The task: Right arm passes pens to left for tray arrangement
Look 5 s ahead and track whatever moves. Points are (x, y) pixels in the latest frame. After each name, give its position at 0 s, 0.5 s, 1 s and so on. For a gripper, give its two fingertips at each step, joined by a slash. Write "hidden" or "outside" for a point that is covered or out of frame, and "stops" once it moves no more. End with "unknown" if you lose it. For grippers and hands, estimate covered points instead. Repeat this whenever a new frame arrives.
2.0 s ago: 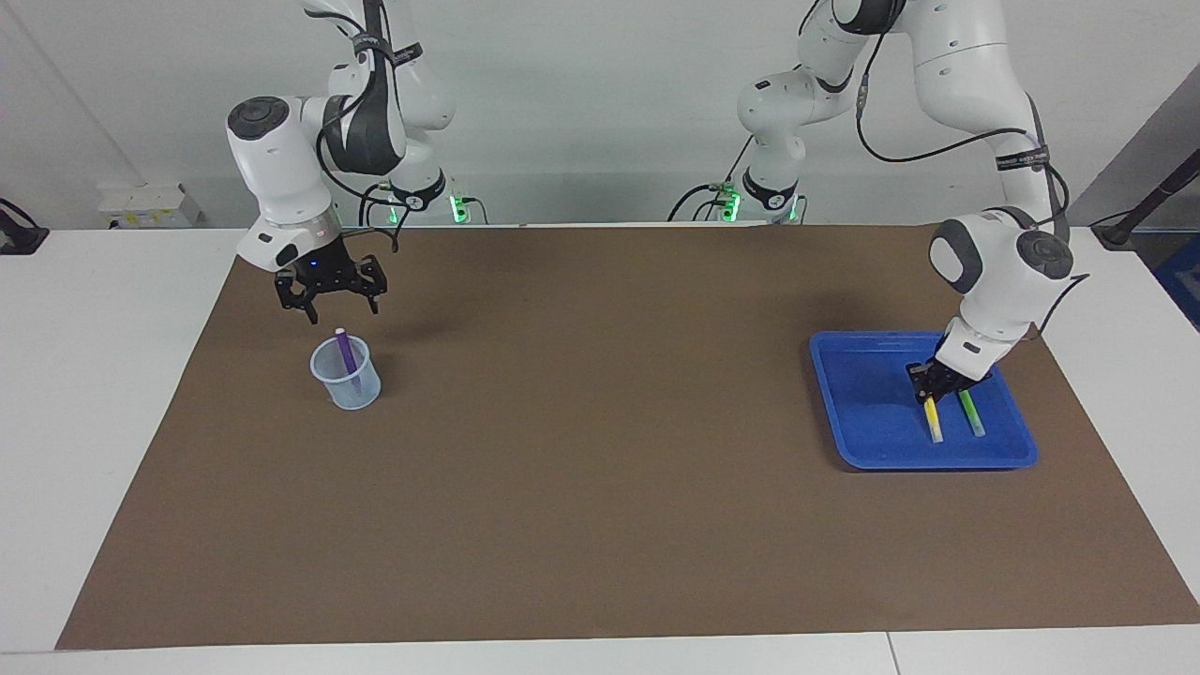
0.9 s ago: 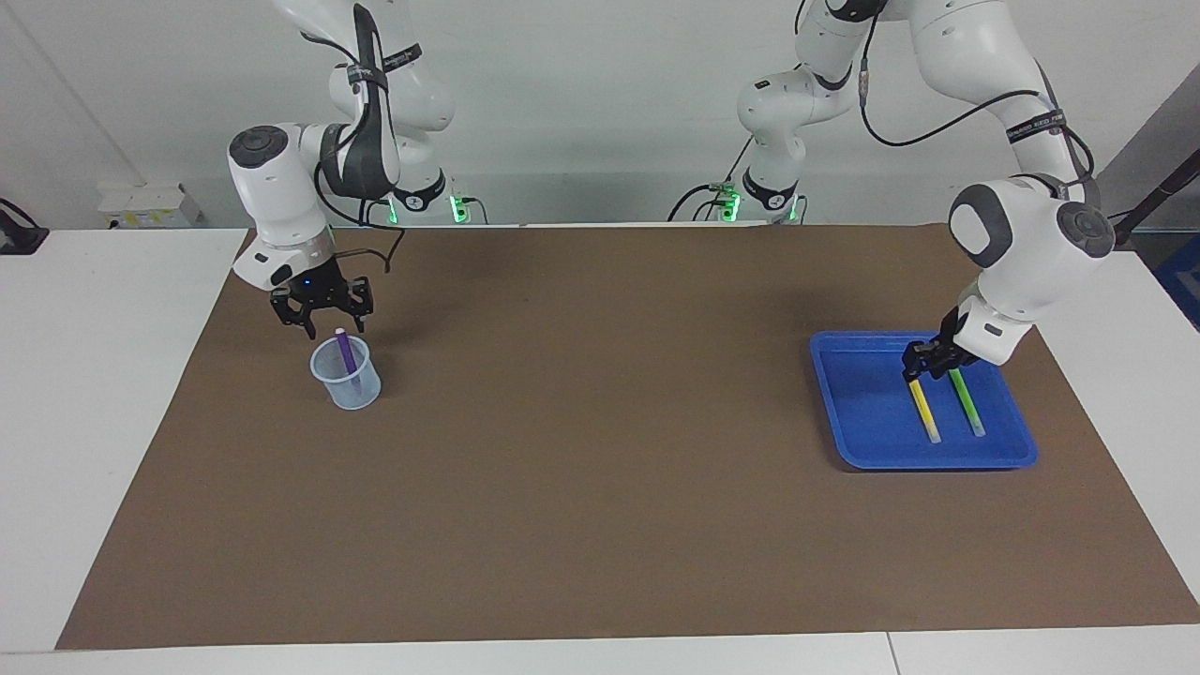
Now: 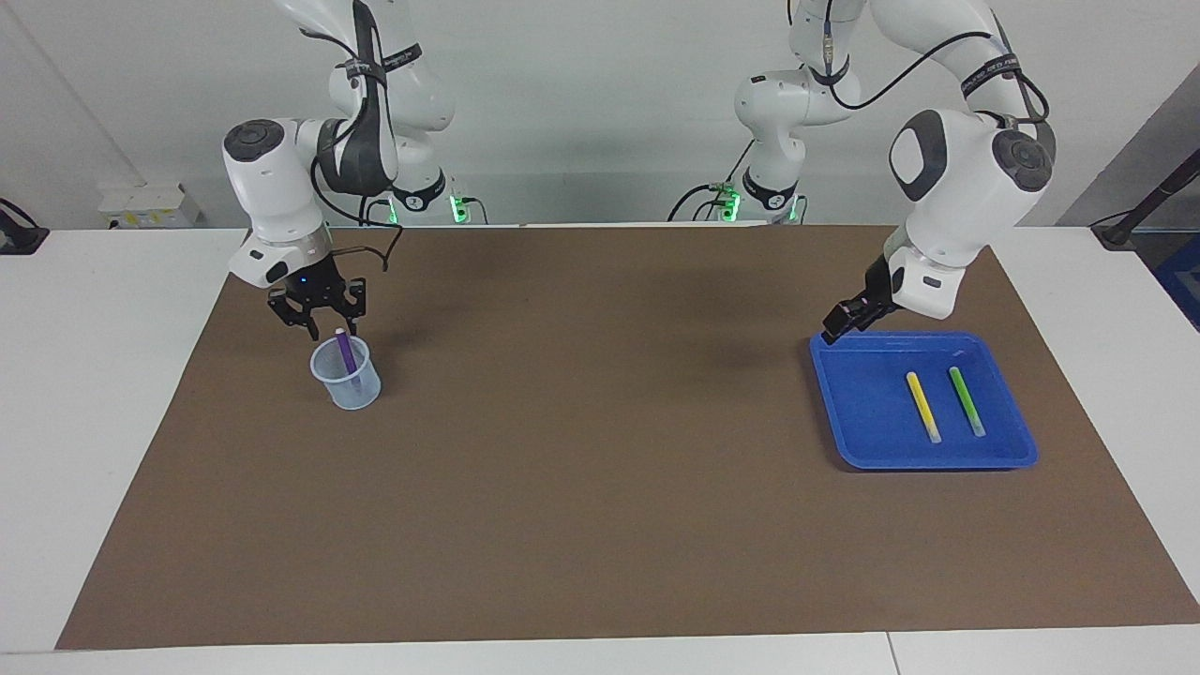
purple pen: (349, 364) (349, 364) (349, 364) (349, 364) (349, 364) (346, 364) (339, 354) (336, 326) (357, 295) (426, 275) (488, 252)
robot's left gripper: (829, 341)/(858, 328) (815, 339)/(849, 324) (815, 333)/(848, 318) (813, 330)/(847, 315) (802, 326)/(835, 310) (797, 321)/(831, 305) (787, 318)/(823, 299) (775, 313)/(814, 291) (761, 286)/(799, 263) (741, 279)/(772, 252) (694, 273)/(721, 242)
robot's right gripper: (317, 337)/(352, 333) (317, 341)/(352, 337) (322, 342)/(350, 339) (323, 340)/(352, 336) (327, 339)/(351, 336) (334, 338)/(345, 337) (327, 326)/(338, 325) (315, 295)/(326, 294) (336, 262)/(347, 259) (406, 245)/(415, 241) (465, 227)/(474, 221)

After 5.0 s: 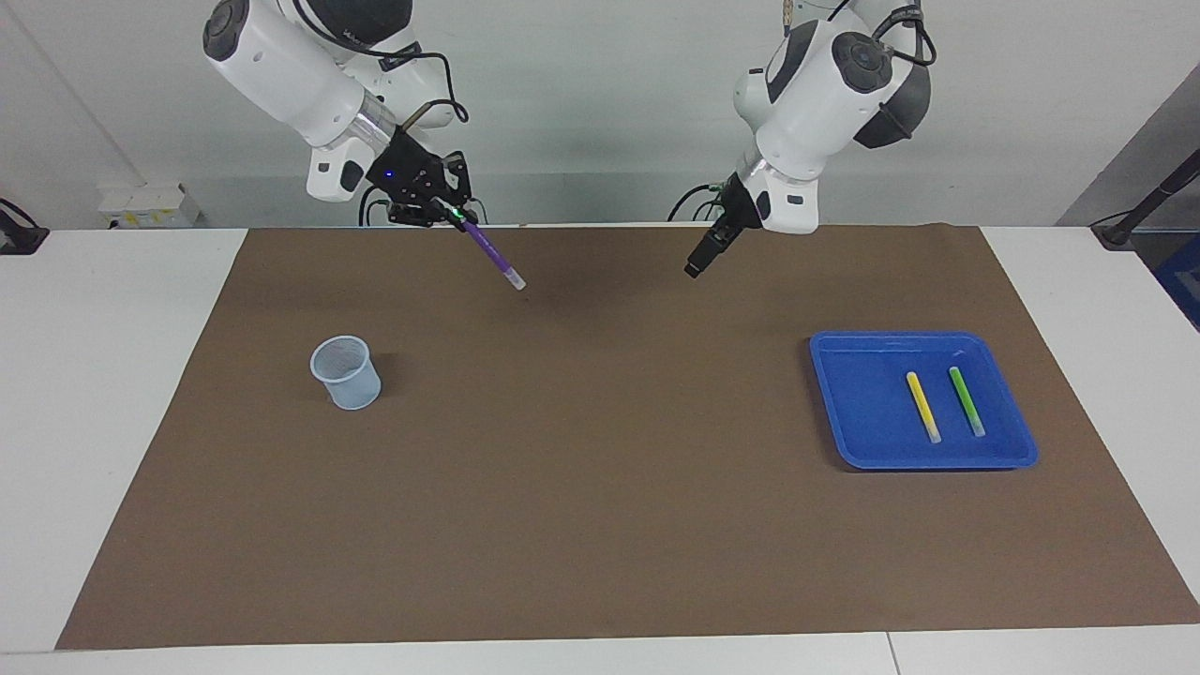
purple pen: (489, 251) (533, 232) (551, 221) (570, 217) (570, 217) (570, 217) (574, 214) (574, 214) (592, 225) (724, 278) (861, 318)
robot's left gripper: (692, 273)/(719, 242) (635, 264)/(653, 232) (574, 240)/(581, 209) (539, 221)/(547, 197) (550, 224)/(560, 199) (552, 219)/(561, 198) (559, 217)/(561, 212) (559, 217)/(562, 212) (571, 226)/(574, 221) (707, 289)/(711, 284) (847, 317)/(853, 314)
robot's right gripper: (467, 227)/(475, 220) (506, 208)/(513, 201) (521, 200)/(528, 191) (537, 197)/(544, 188) (537, 197)/(544, 188) (537, 197)/(544, 188) (542, 195)/(549, 186) (542, 195)/(549, 185) (526, 207)/(551, 175) (508, 216)/(548, 168) (445, 239)/(495, 203)

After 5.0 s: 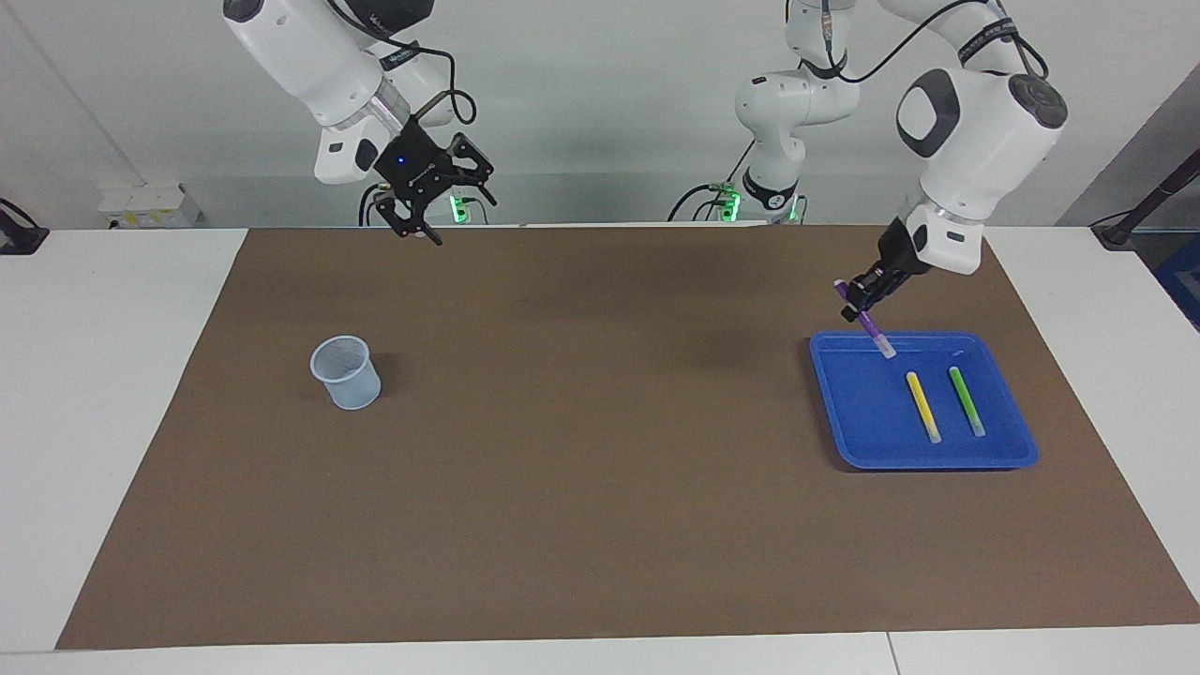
purple pen: (864, 319) (897, 386) (889, 412) (884, 411) (878, 410) stops
robot's left gripper: (849, 318)/(856, 315) (885, 381)/(893, 379) (878, 403)/(888, 403) (870, 400)/(879, 400) (869, 403)/(878, 402) (857, 397)/(901, 394) (902, 329)/(956, 324) (940, 278)/(999, 273) (955, 229)/(1019, 223) (931, 254)/(992, 249) (926, 274)/(986, 270)
robot's right gripper: (443, 240)/(493, 204) (382, 251)/(439, 224) (345, 250)/(409, 226) (268, 260)/(336, 242) (243, 259)/(313, 244) (250, 256)/(319, 245) (272, 253)/(340, 246) stops

